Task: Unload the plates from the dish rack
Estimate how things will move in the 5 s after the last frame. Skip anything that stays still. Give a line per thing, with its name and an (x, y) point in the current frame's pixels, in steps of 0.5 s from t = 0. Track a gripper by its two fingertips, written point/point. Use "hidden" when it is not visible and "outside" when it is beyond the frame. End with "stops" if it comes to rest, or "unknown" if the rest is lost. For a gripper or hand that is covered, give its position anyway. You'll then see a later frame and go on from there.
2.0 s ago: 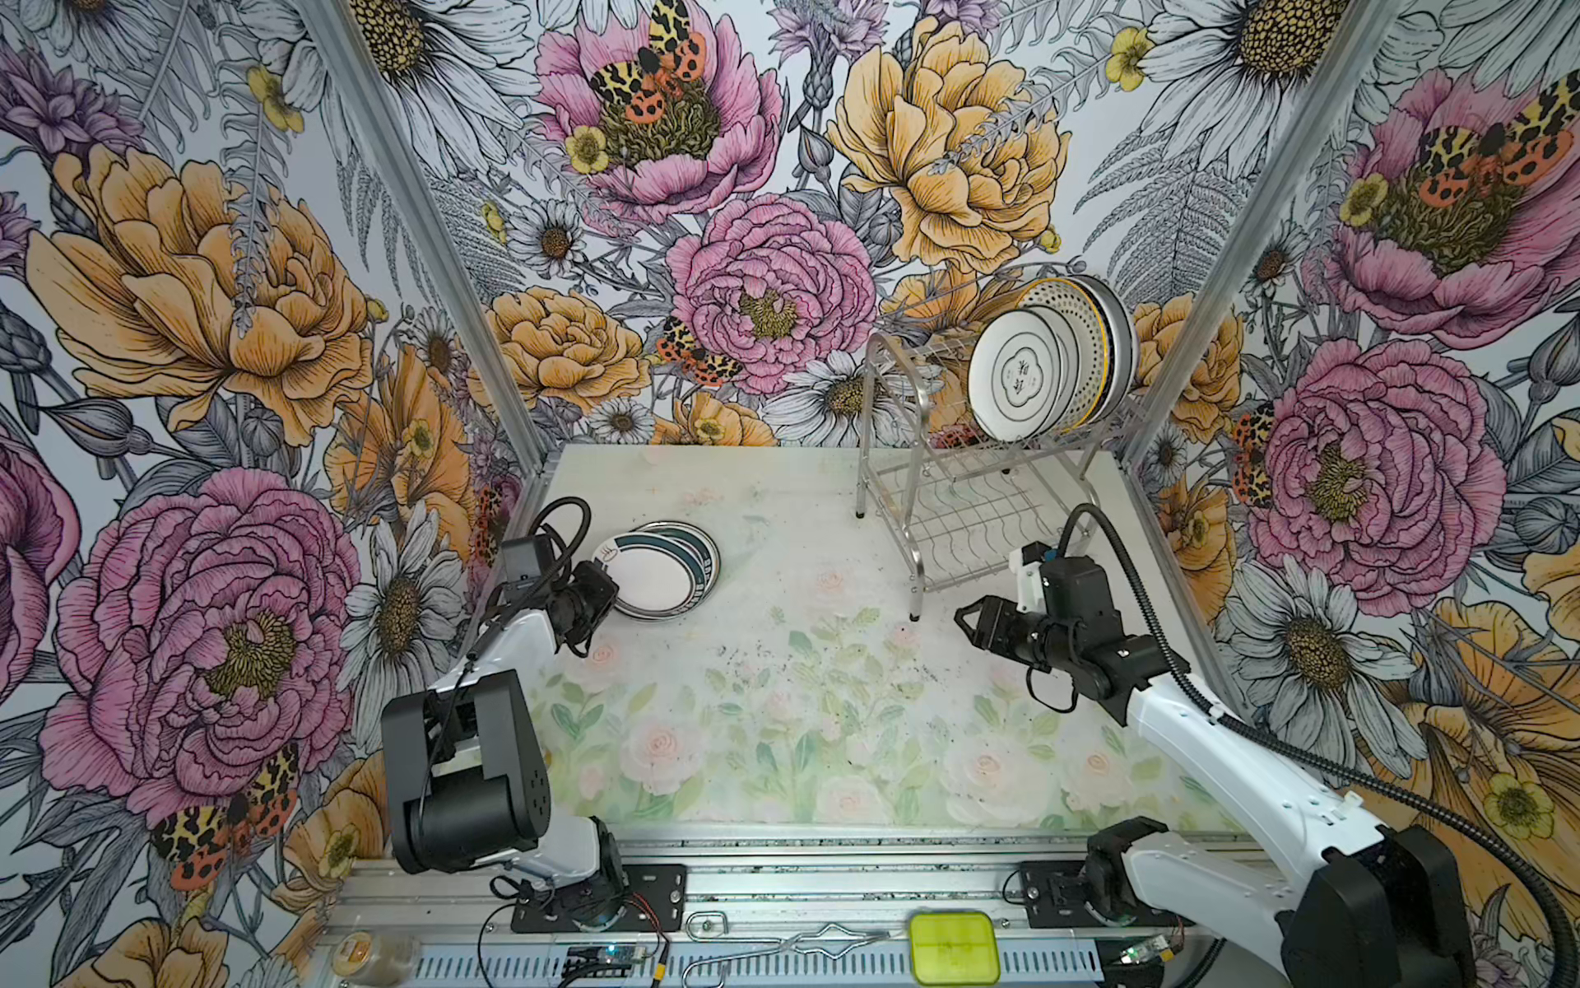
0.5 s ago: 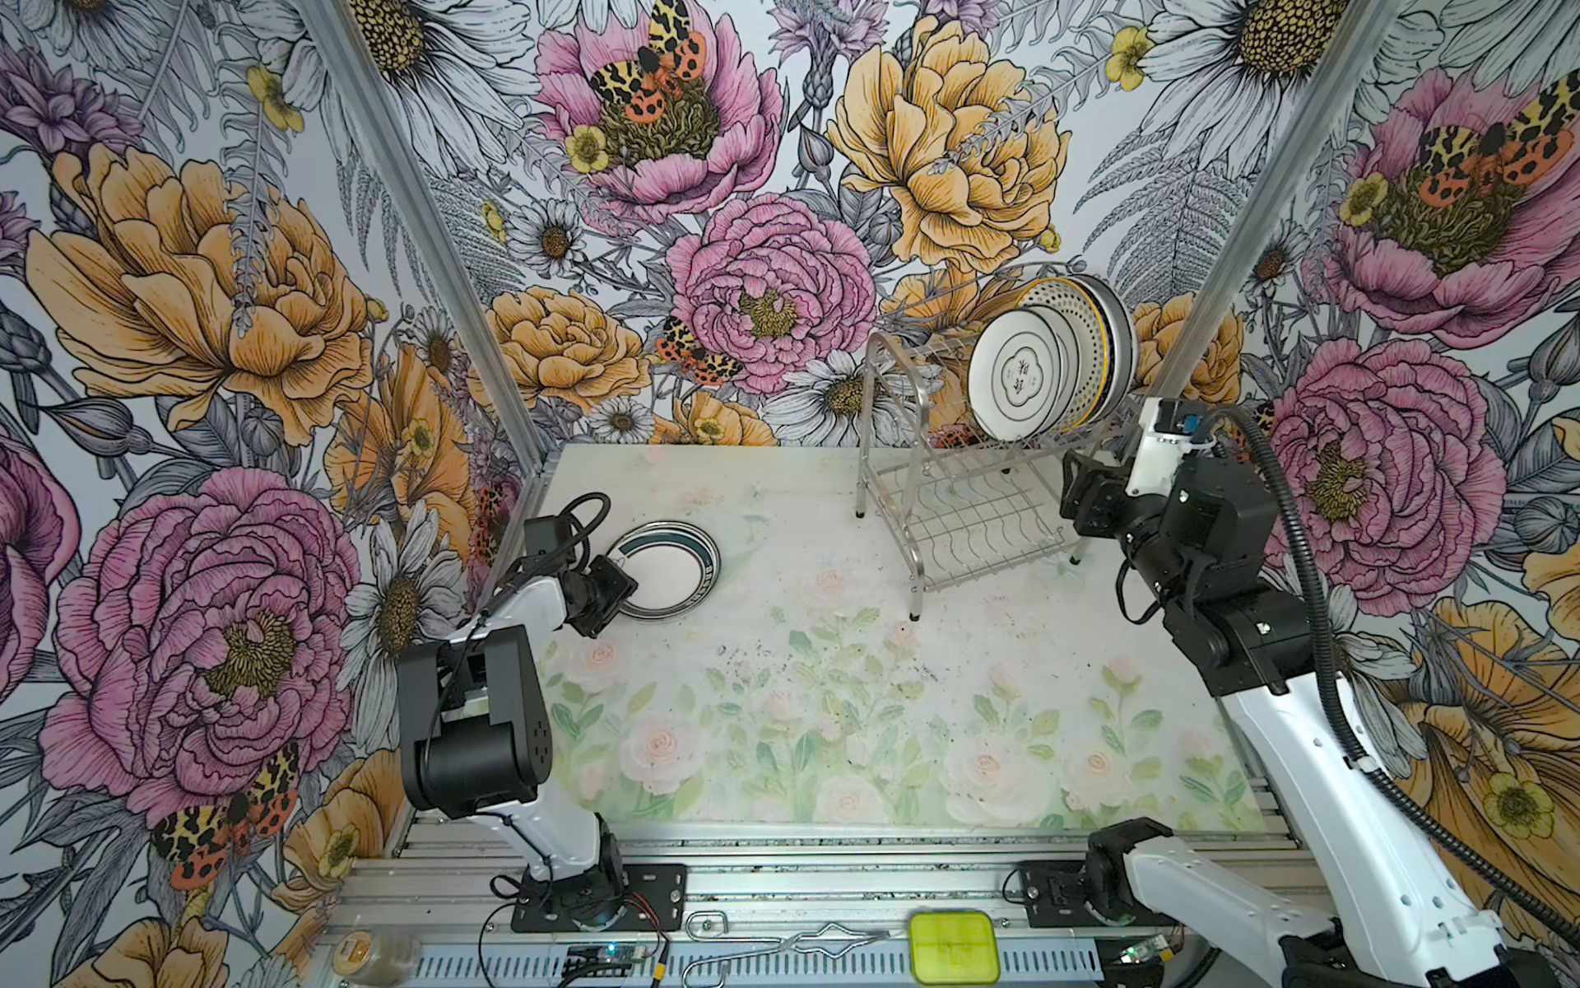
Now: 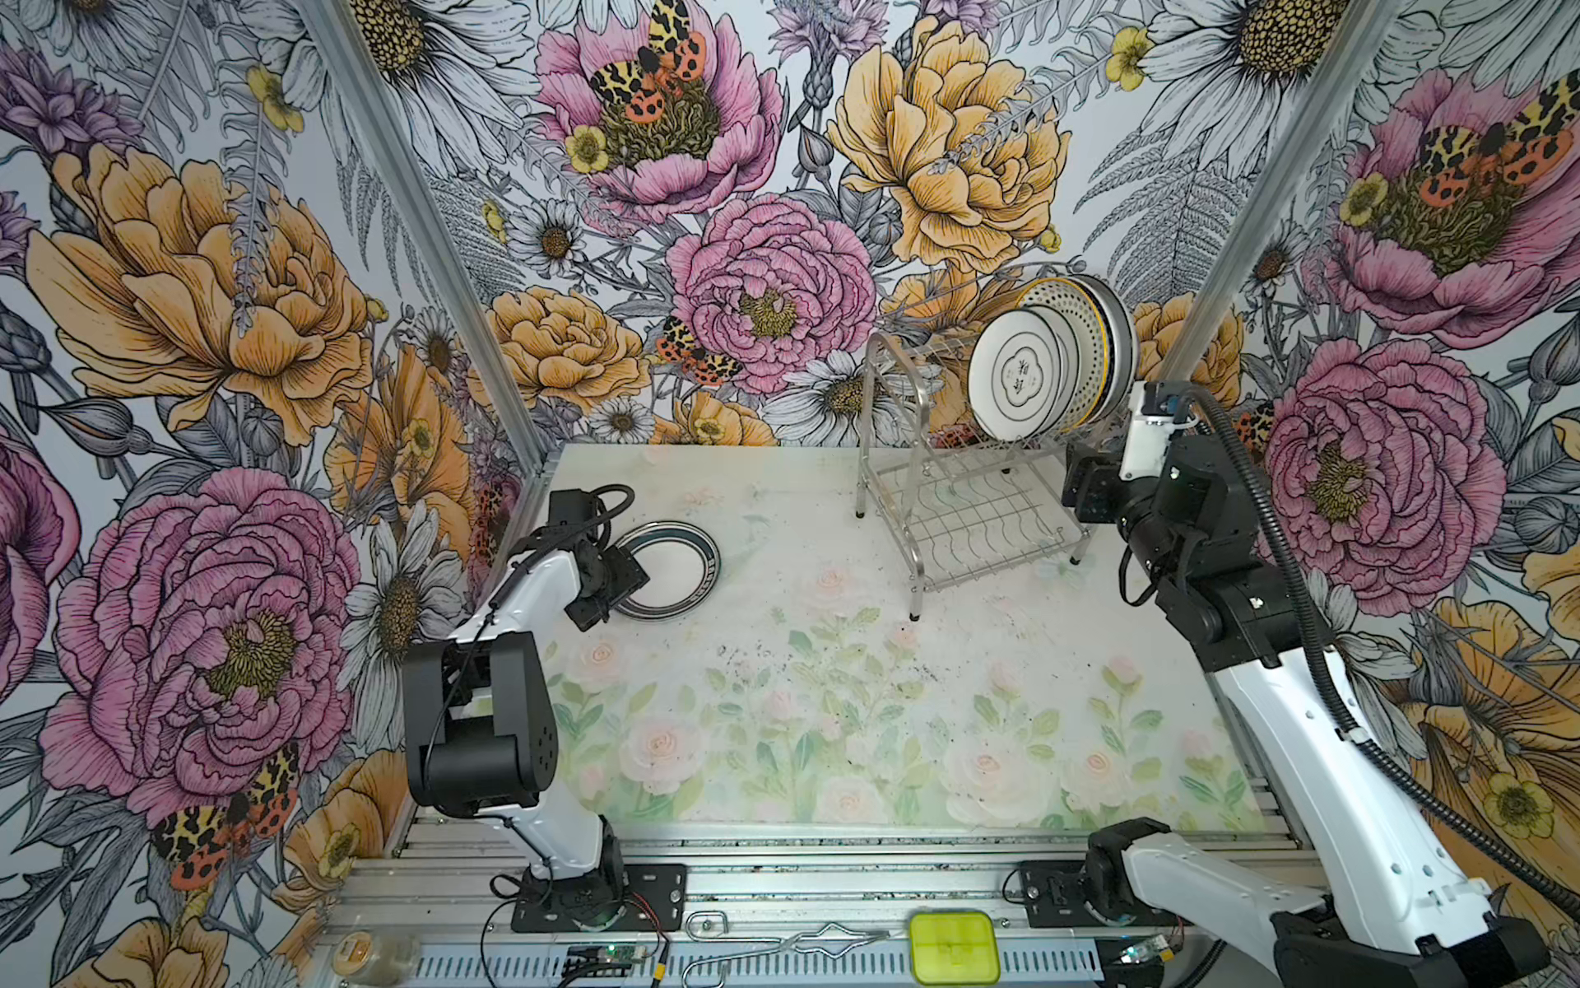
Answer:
white plate with thin dark rim: (1017, 375) (1017, 375) (1017, 375) (1017, 375) (1017, 375) (1017, 375) (1016, 375) (1009, 375) (1015, 374) (1017, 371) (1011, 317)
robot's left gripper: (602, 611)/(639, 581) (583, 572)/(639, 533) (641, 562)/(702, 533) (660, 566)/(722, 540) (661, 570)/(722, 544) (658, 574)/(719, 547) (654, 577)/(713, 549) (651, 574)/(711, 546) (651, 577)/(710, 549) (654, 579)/(713, 550) (668, 584)/(727, 556)
robot's right gripper: (1073, 445)/(1137, 446) (1115, 384)/(1194, 387) (1035, 342)/(1116, 348) (1011, 344)/(1075, 359) (1013, 347)/(1075, 365) (1014, 353)/(1067, 368) (1014, 366)/(1053, 377) (1021, 386)/(1041, 391) (1035, 393)/(1042, 395) (1040, 392)/(1044, 392) (1040, 345)/(1045, 345)

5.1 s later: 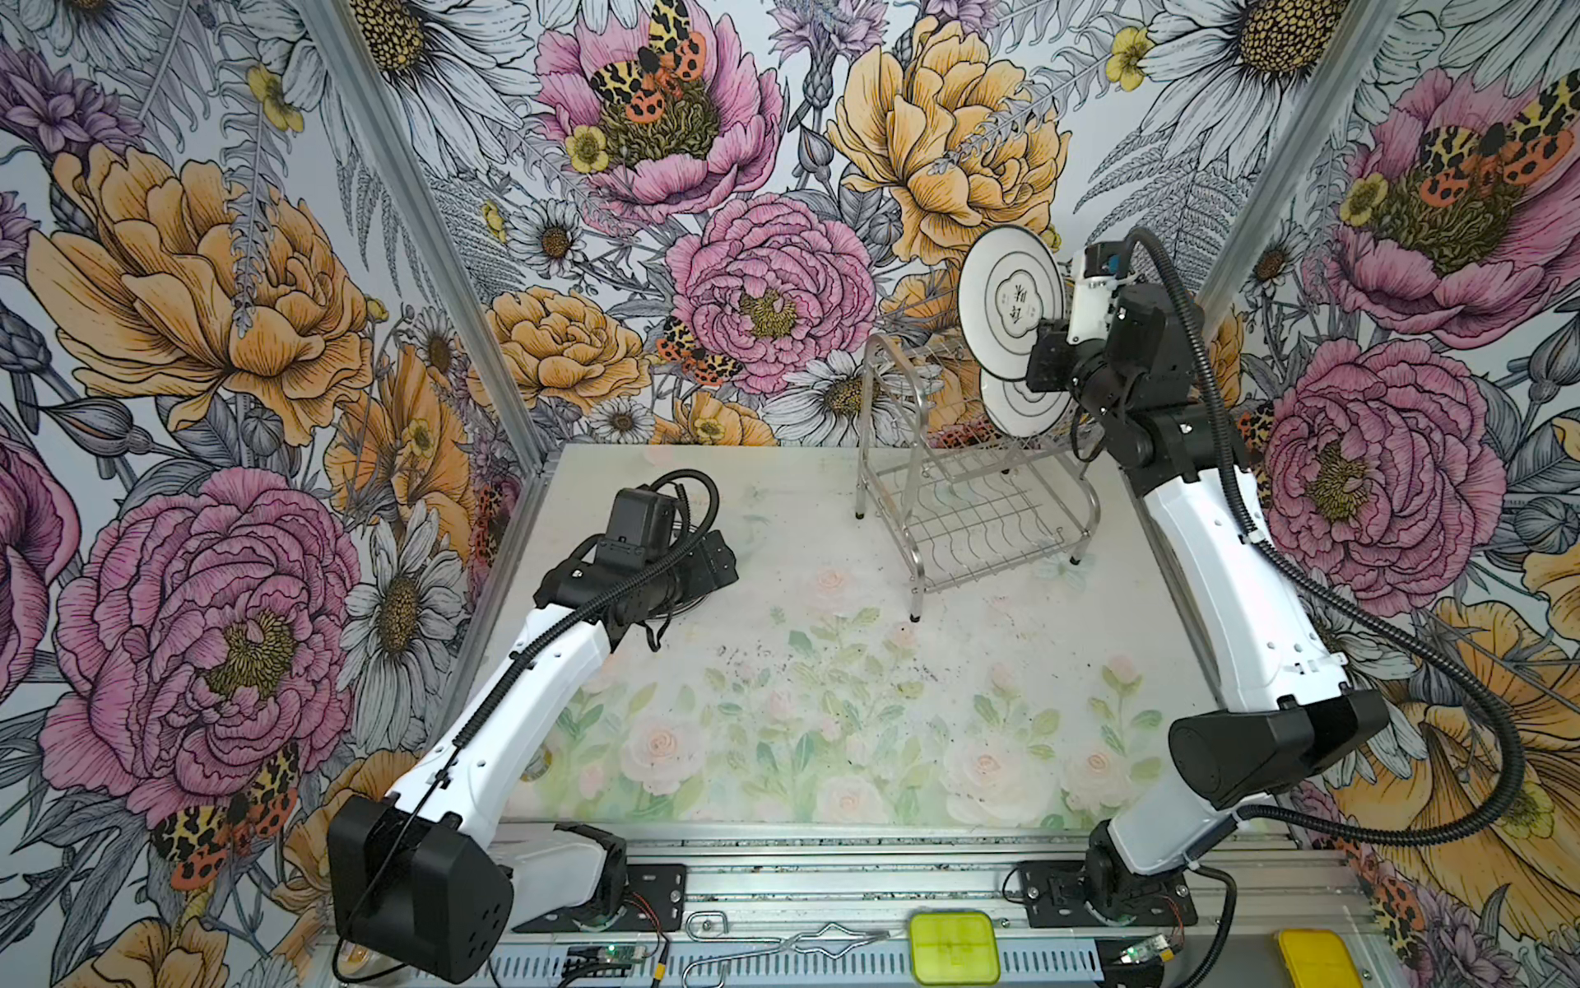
white plate with thin dark rim: (1010, 304) (1082, 337) (1100, 488) (1010, 577) (939, 584) (888, 576) (872, 563) (866, 562) (817, 569) (733, 571) (661, 567)
robot's left gripper: (672, 584)/(731, 557) (700, 586)/(760, 565) (742, 579)/(804, 565) (765, 589)/(823, 578) (802, 595)/(849, 582) (825, 593)/(855, 584) (824, 590)/(836, 584) (821, 580)/(826, 577) (797, 579)/(799, 577) (681, 590)/(683, 588) (628, 590)/(630, 588)
robot's right gripper: (1046, 324)/(1051, 324) (1116, 344)/(1122, 344) (1140, 523)/(1146, 523) (1034, 610)/(1037, 611) (950, 608)/(953, 609) (918, 591)/(921, 593) (898, 582)/(900, 584) (891, 578)/(895, 583) (876, 584)/(890, 597) (915, 592)/(936, 604) (966, 590)/(999, 606)

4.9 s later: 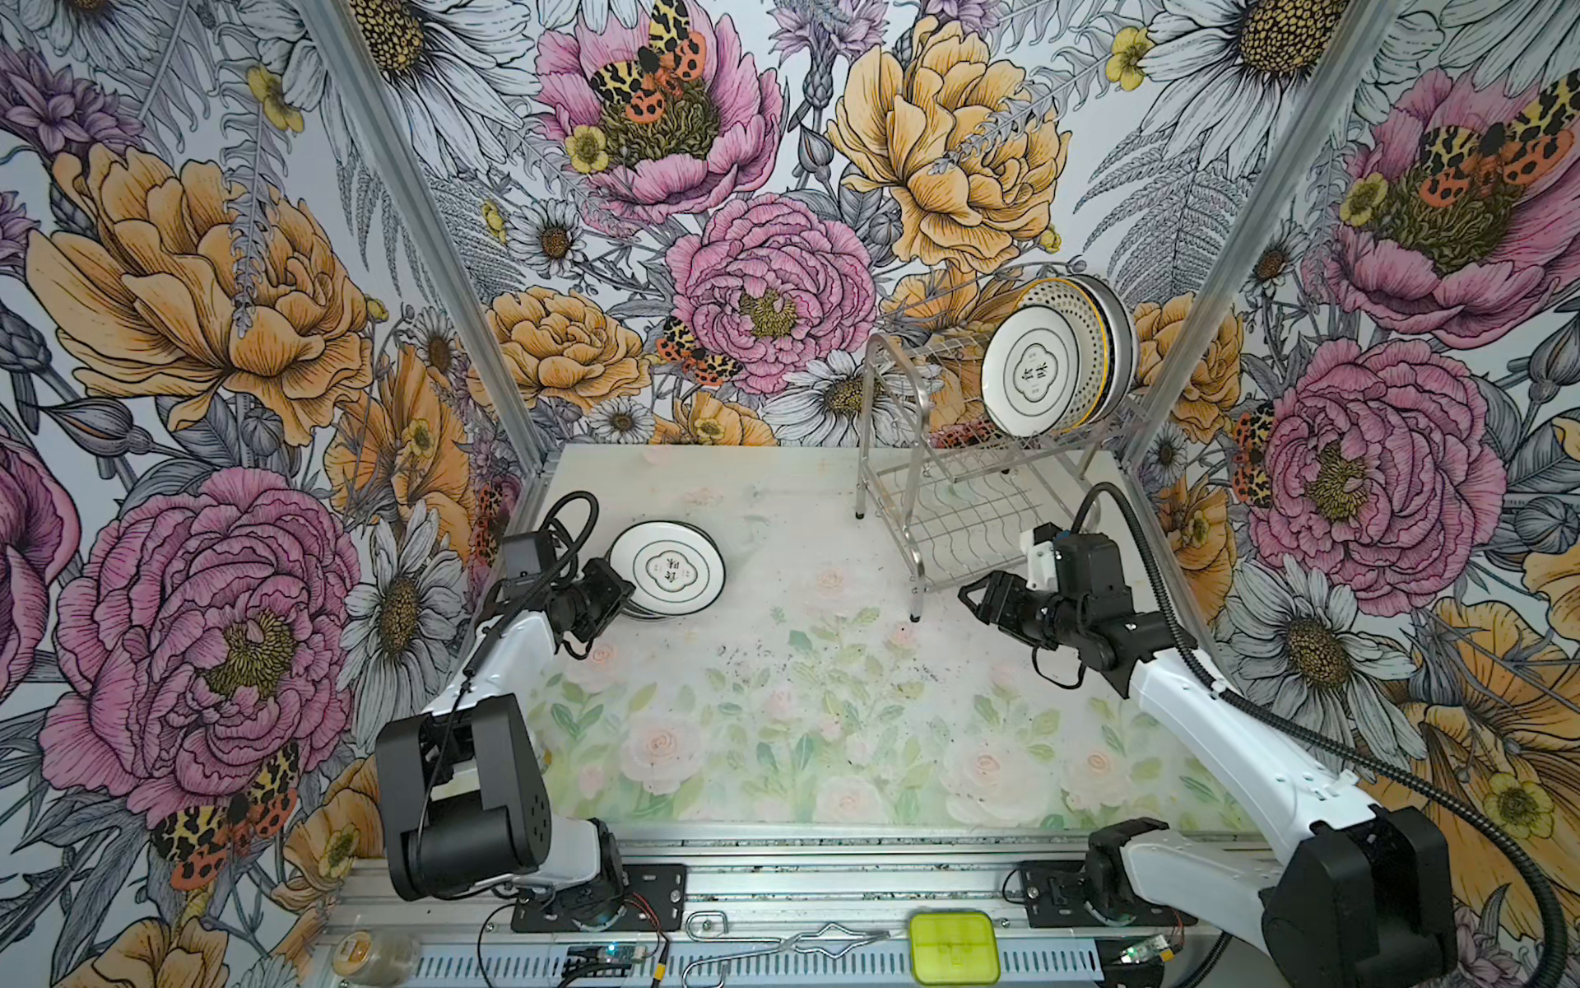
robot's left gripper: (632, 589)/(633, 587) (615, 588)/(617, 586) (611, 588)/(616, 581) (607, 597)/(619, 579) (612, 606)/(631, 581) (619, 602)/(644, 577) (586, 606)/(621, 574) (578, 587)/(626, 545) (582, 594)/(633, 551) (589, 596)/(640, 554) (596, 595)/(648, 555)
robot's right gripper: (960, 594)/(989, 609) (974, 574)/(1019, 595) (974, 571)/(1019, 591) (971, 565)/(1021, 586) (973, 571)/(1025, 592) (979, 574)/(1033, 593) (1017, 492)/(1081, 504) (1049, 384)/(1120, 395) (1035, 377)/(1099, 391) (1028, 380)/(1084, 394) (1027, 385)/(1069, 396)

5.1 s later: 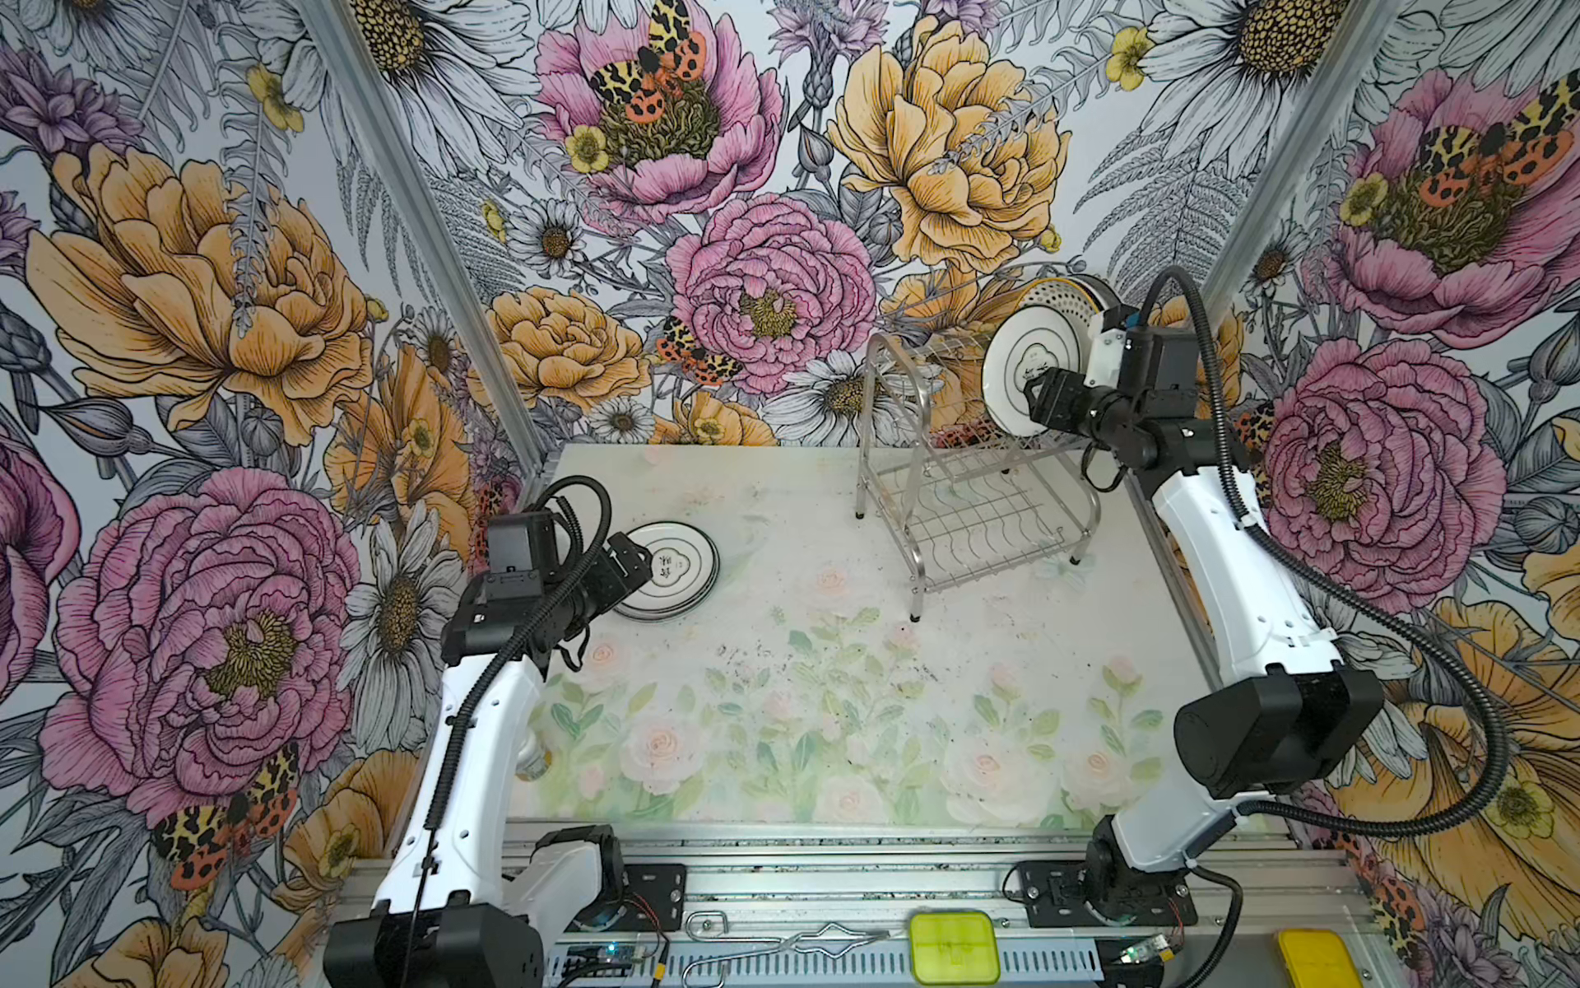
white plate with thin dark rim: (1032, 370) (1032, 370) (1027, 370) (1027, 369) (1038, 351) (1057, 322) (1077, 324) (1104, 452) (1102, 558) (985, 579) (913, 566)
robot's left gripper: (598, 595)/(649, 555) (599, 597)/(650, 556) (602, 600)/(653, 559) (600, 603)/(650, 560) (602, 605)/(652, 563) (619, 606)/(674, 567) (672, 583)/(735, 559) (687, 581)/(753, 564) (717, 599)/(780, 586) (762, 594)/(819, 583) (796, 591)/(843, 584)
robot's right gripper: (1031, 386)/(1069, 396) (1038, 389)/(1063, 395) (1045, 391)/(1055, 393) (1048, 391)/(1052, 391) (1045, 387)/(1050, 388) (1056, 366)/(1062, 366) (1128, 327)/(1135, 327) (1242, 478)/(1250, 480) (1108, 602)/(1113, 604) (997, 614)/(1000, 616) (935, 587)/(938, 589)

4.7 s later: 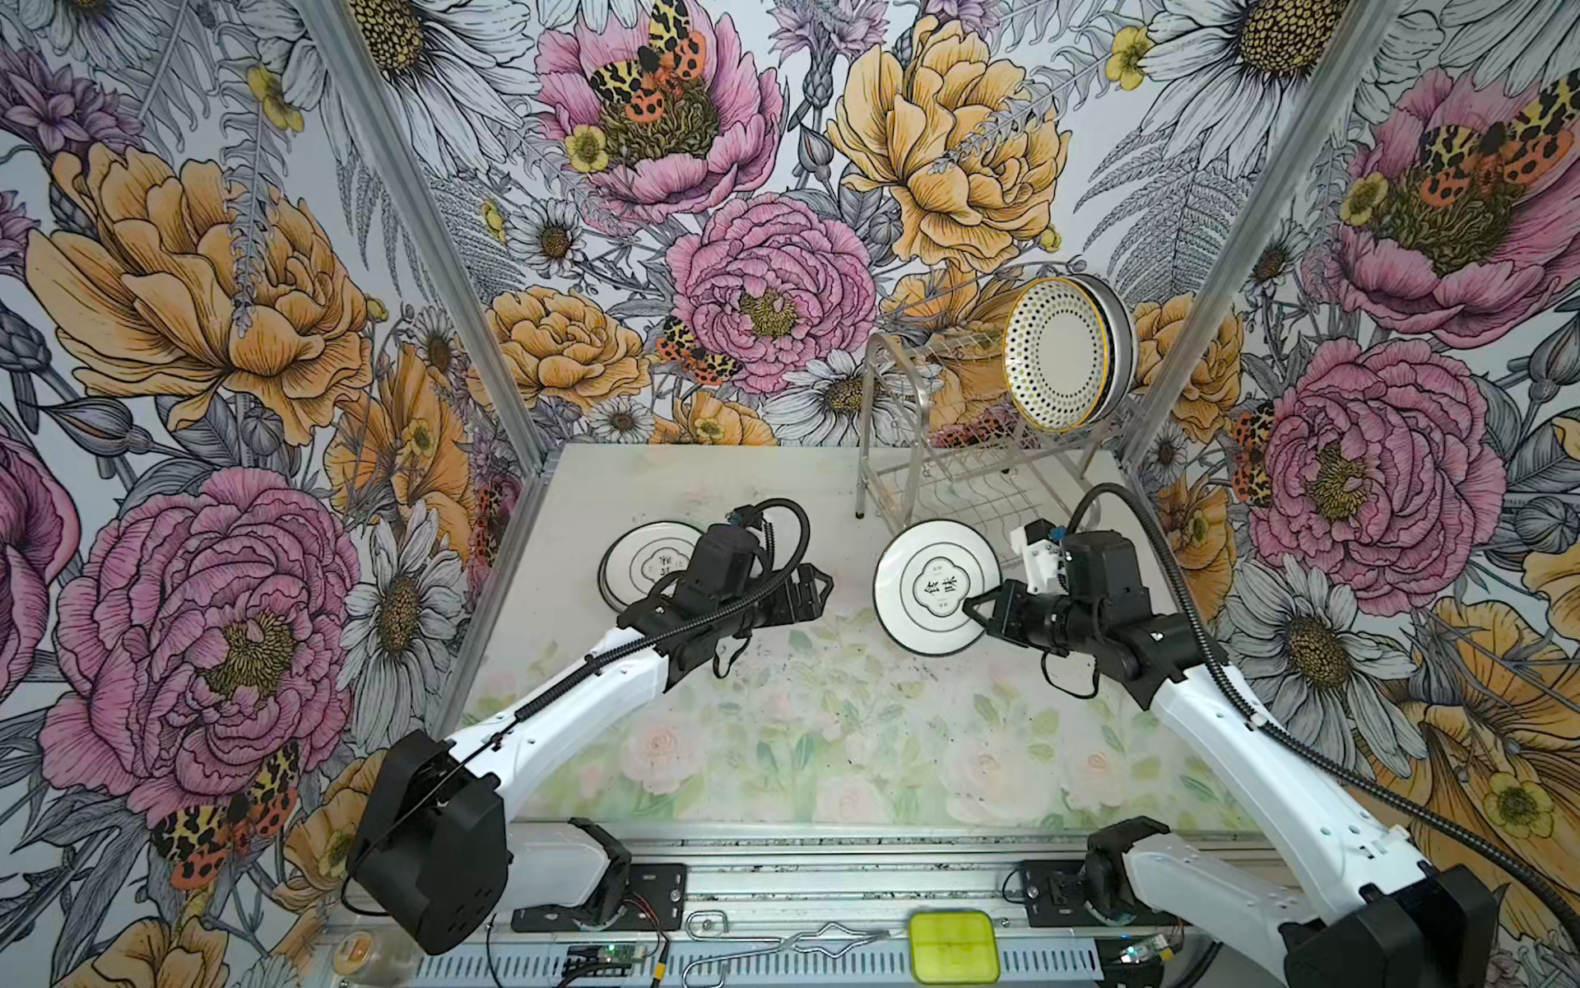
white plate with thin dark rim: (938, 588) (896, 551) (871, 555) (858, 550) (828, 549) (757, 550) (689, 551) (654, 561) stops
robot's left gripper: (778, 592)/(831, 584) (799, 587)/(840, 578) (815, 580)/(839, 573) (813, 574)/(821, 571) (810, 575)/(815, 574) (754, 579)/(757, 578) (653, 581)/(655, 579) (626, 589)/(627, 587) (622, 590)/(624, 588) (618, 591)/(624, 583) (610, 608)/(628, 584)
robot's right gripper: (967, 606)/(970, 607) (922, 573)/(924, 575) (893, 578)/(895, 580) (880, 571)/(882, 573) (870, 575)/(880, 584) (869, 578)/(885, 590) (894, 602)/(918, 612) (934, 605)/(965, 616) (949, 609)/(980, 622) stops

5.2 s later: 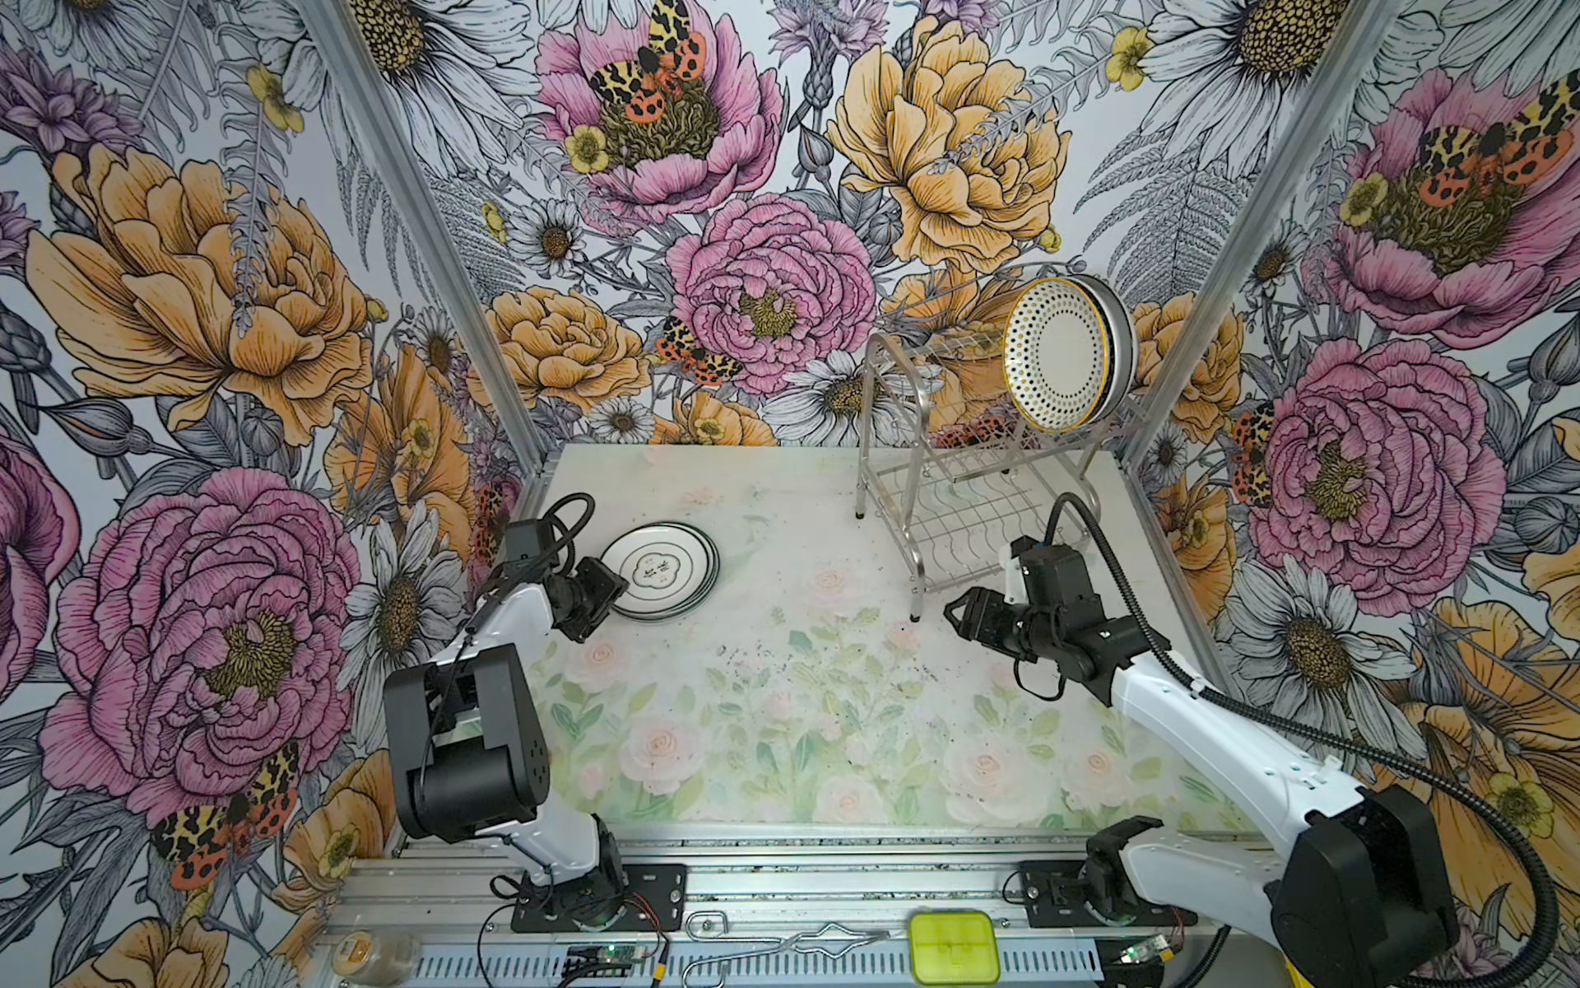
robot's left gripper: (608, 609)/(628, 583) (619, 608)/(640, 582) (621, 607)/(650, 582) (594, 614)/(632, 580) (577, 602)/(622, 561) stops
robot's right gripper: (948, 610)/(979, 623) (952, 606)/(983, 619) (957, 603)/(989, 617) (990, 544)/(1042, 567) (1066, 403)/(1129, 418) (1056, 373)/(1118, 390) (1058, 368)/(1118, 386) (1057, 367)/(1115, 385) (1053, 363)/(1108, 380) (1054, 366)/(1110, 377) (1066, 379)/(1109, 386)

